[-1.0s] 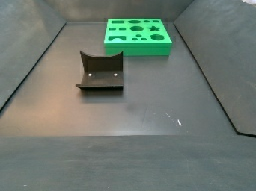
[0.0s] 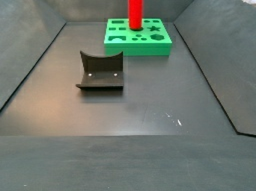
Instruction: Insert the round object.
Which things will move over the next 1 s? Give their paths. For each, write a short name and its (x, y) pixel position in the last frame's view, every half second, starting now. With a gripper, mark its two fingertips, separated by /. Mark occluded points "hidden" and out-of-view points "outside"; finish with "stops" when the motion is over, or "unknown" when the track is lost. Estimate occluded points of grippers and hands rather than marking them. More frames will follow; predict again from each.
red cylinder peg: (136, 10) (137, 14) (138, 17)
robot gripper: (128, 2)/(144, 2) (129, 7)/(146, 7) (130, 11)/(146, 11)

